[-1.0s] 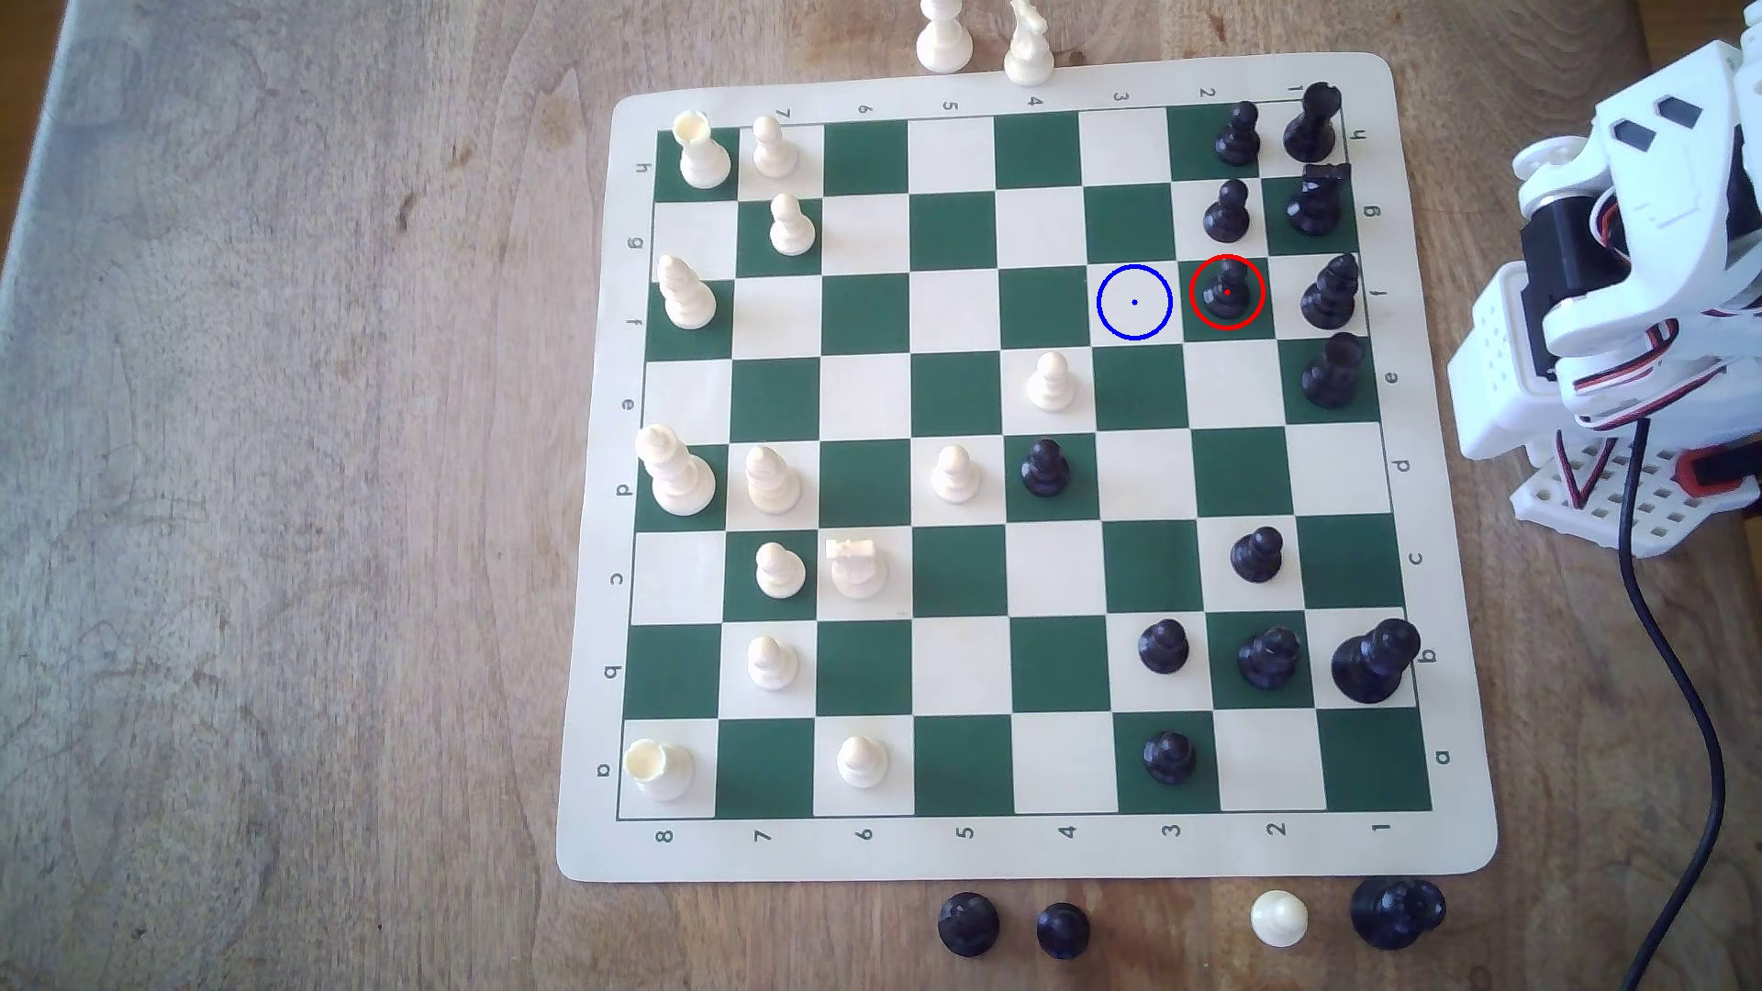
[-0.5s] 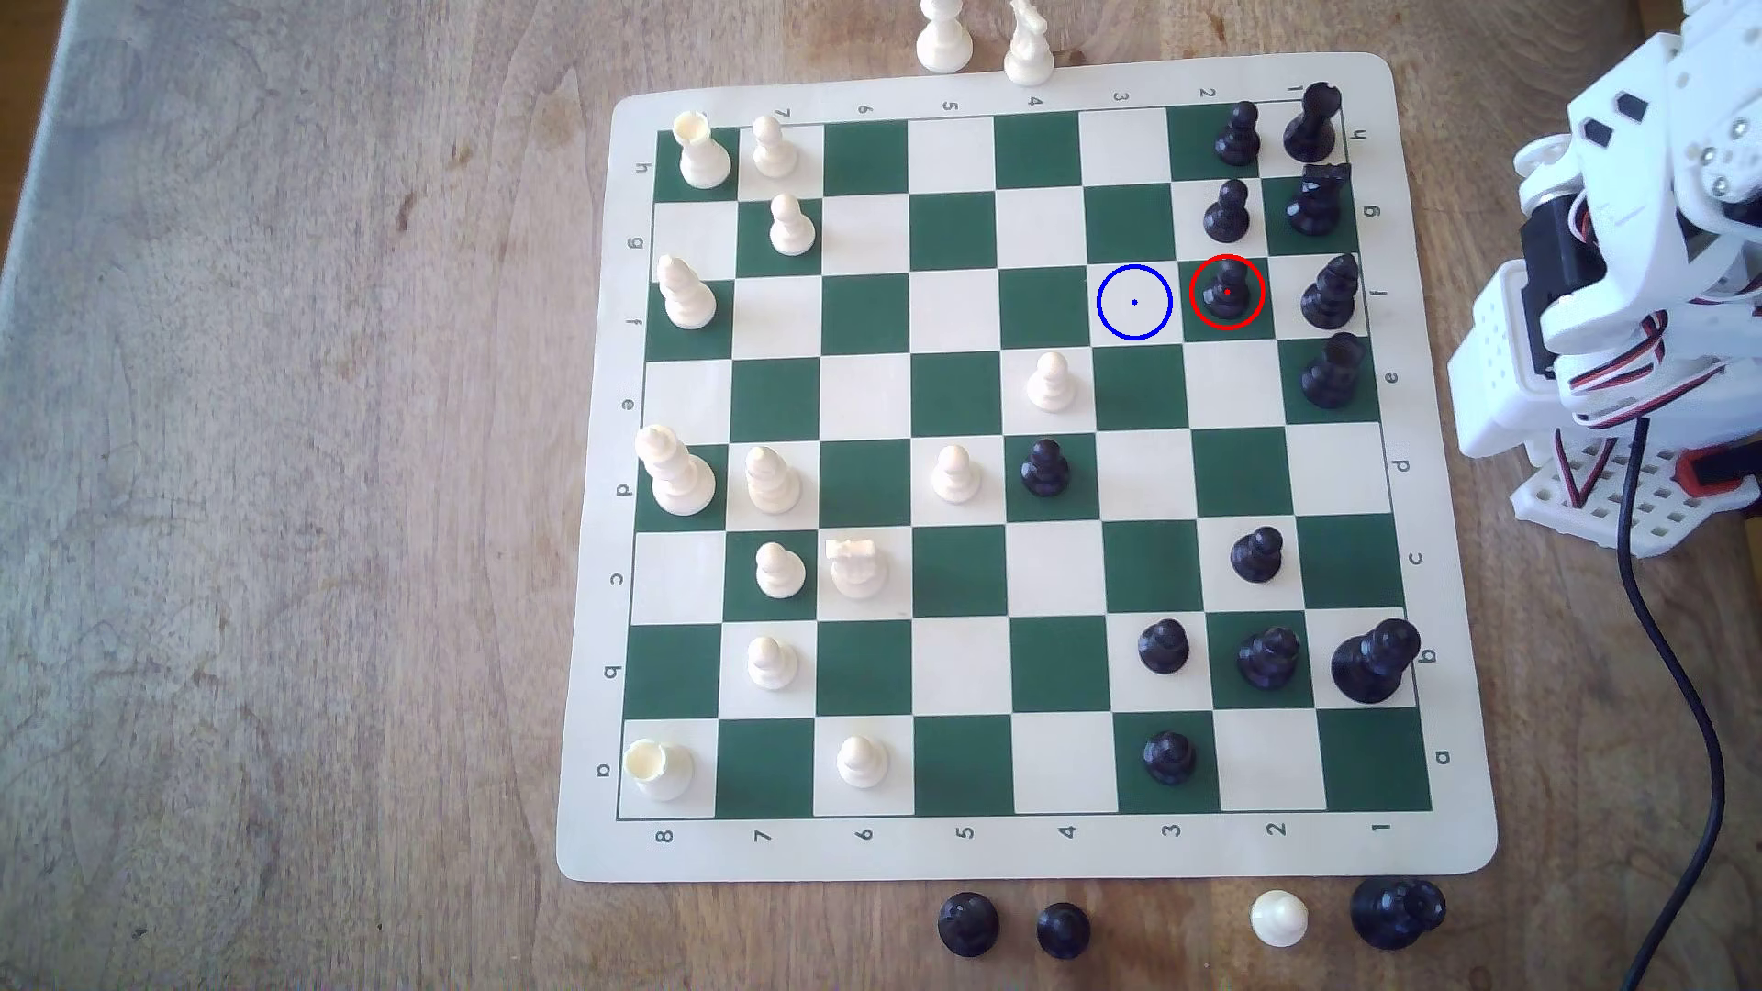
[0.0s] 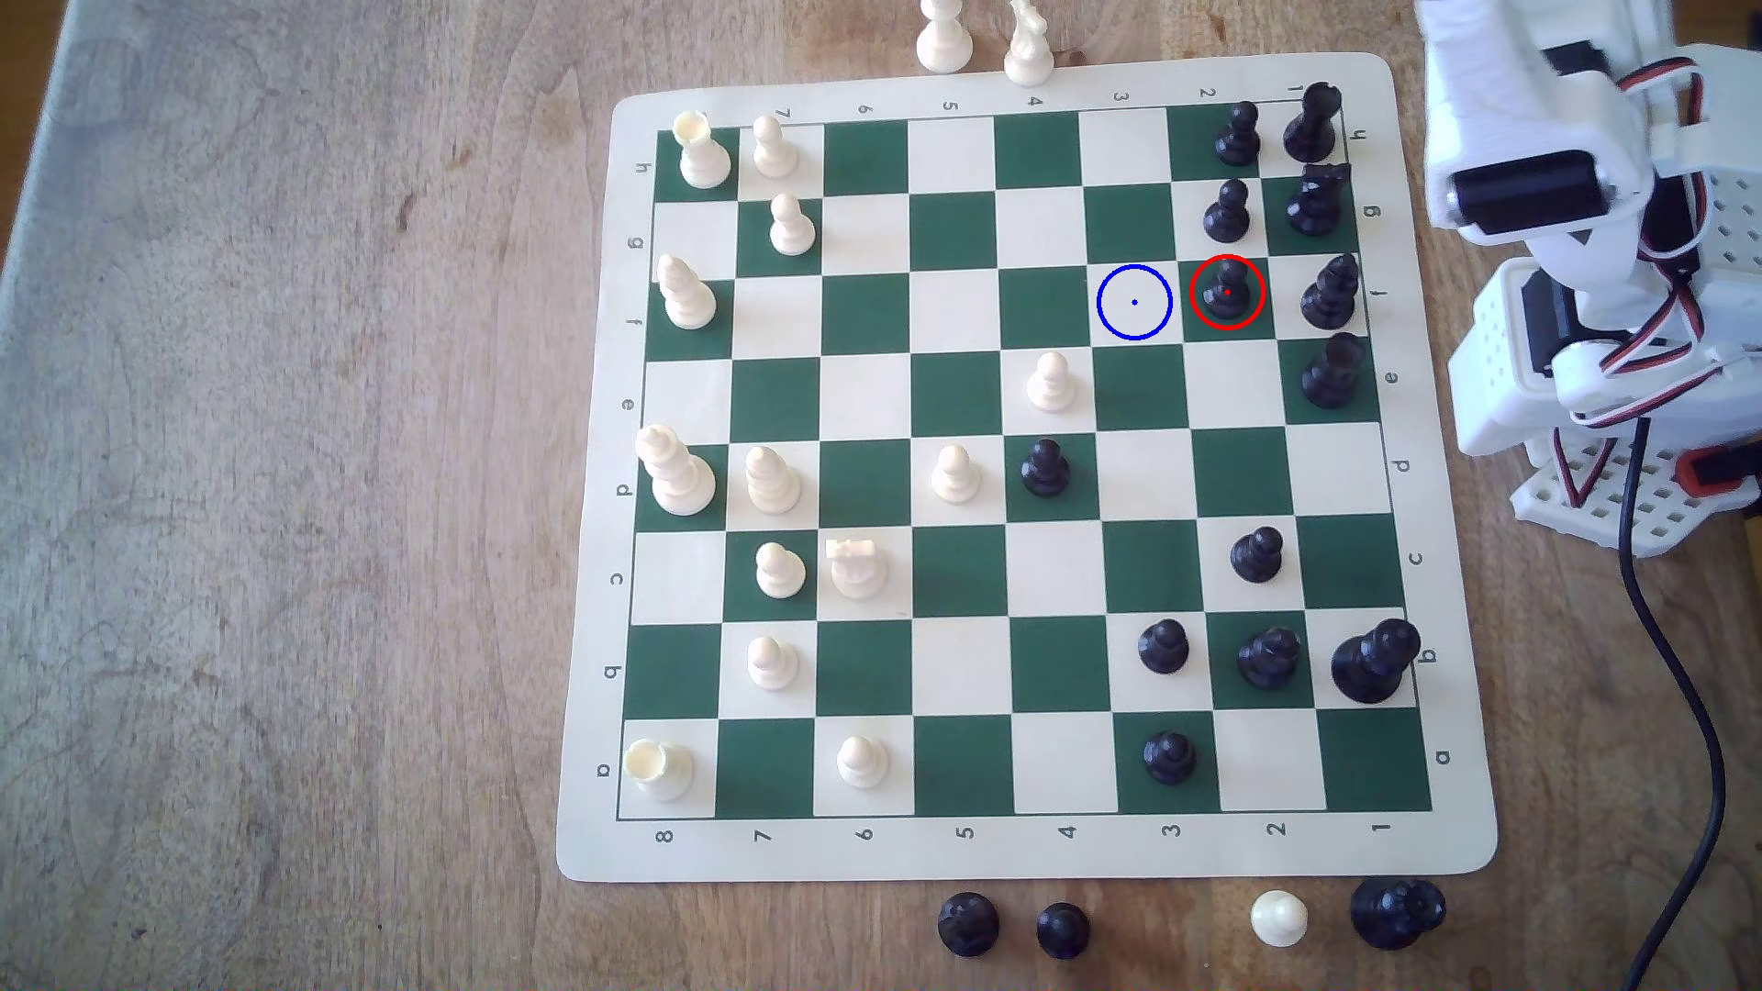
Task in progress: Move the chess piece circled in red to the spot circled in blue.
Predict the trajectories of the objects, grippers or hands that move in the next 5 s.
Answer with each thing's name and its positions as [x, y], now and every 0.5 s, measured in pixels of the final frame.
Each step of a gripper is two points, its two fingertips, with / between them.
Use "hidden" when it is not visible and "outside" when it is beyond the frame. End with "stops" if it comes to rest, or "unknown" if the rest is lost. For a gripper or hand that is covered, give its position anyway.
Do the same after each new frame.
gripper: outside [1154, 62]/[1154, 62] [1213, 135]/[1214, 131] [1254, 218]/[1259, 206] [1260, 255]/[1280, 214] [1250, 305]/[1268, 266] [1225, 301]/[1242, 269] [1220, 307]/[1237, 275] [1199, 286]/[1217, 255] [1200, 294]/[1215, 266] [1199, 300]/[1210, 279]

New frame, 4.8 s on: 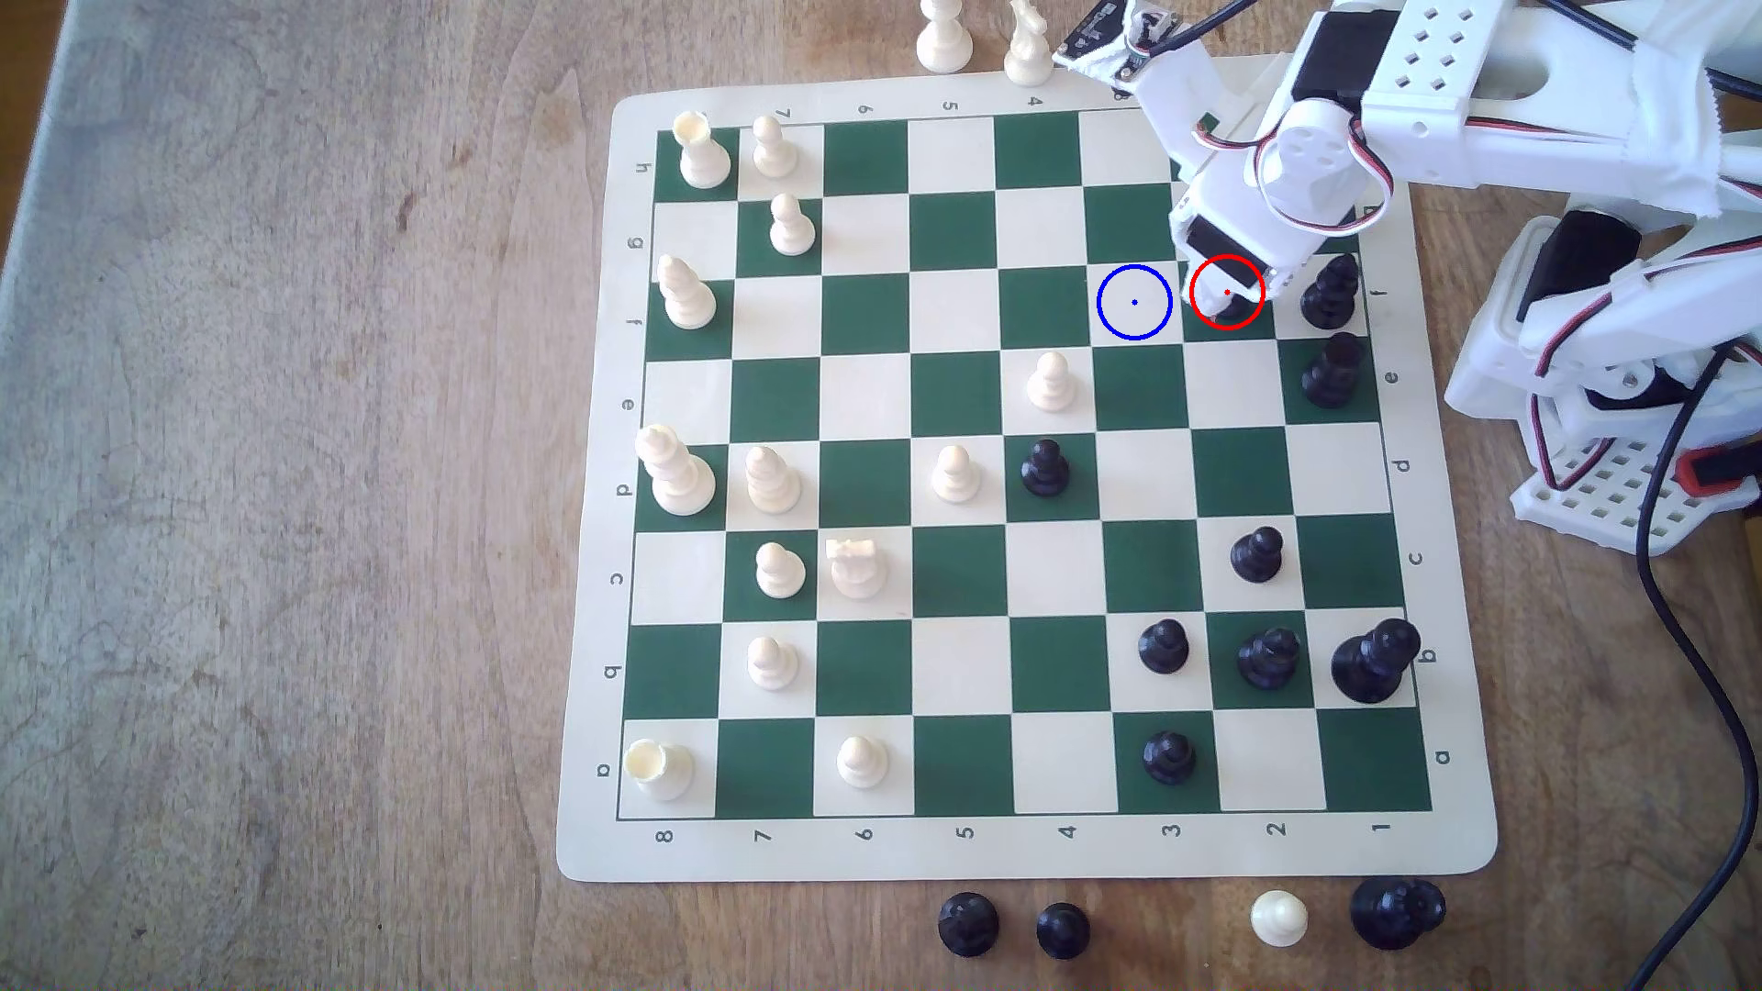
black pawn: [1228, 292] [1228, 292] hidden hidden hidden [1155, 285] [1132, 298] hidden [1129, 295] [1129, 295] hidden
gripper: [1198, 300]/[1209, 277] [1209, 304]/[1219, 285] [1209, 307]/[1218, 289] [1209, 306]/[1215, 293] [1194, 291]/[1200, 277] [1136, 307]/[1141, 293] [1113, 320]/[1118, 306] stops

